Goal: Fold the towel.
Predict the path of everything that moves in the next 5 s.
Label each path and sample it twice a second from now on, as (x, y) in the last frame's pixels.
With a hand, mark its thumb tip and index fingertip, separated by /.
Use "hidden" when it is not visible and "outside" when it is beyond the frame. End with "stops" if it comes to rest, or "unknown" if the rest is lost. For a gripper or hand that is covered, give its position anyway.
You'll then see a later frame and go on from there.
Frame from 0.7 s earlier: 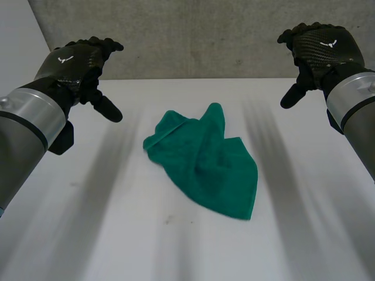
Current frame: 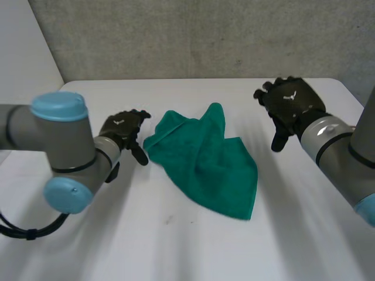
green towel: (205, 162) (211, 166) (217, 170) (226, 155) (235, 134) (244, 114) (235, 78) (226, 41) (215, 115) (211, 161) (208, 167)
left robot hand: (145, 163)/(149, 116) (164, 169)/(171, 135) (184, 176)/(192, 154) (186, 179)/(192, 152) (185, 183)/(187, 145) (184, 186)/(182, 138) outside outside (115, 152)/(118, 142) (109, 156)/(111, 146) (109, 161)/(111, 151)
right robot hand: (275, 149)/(255, 96) (248, 158)/(221, 106) (221, 166)/(188, 117) (228, 129)/(202, 89) (244, 81)/(227, 51) (260, 32)/(253, 13) outside outside (258, 171)/(251, 160) (278, 173)/(257, 140) (262, 166)/(248, 148)

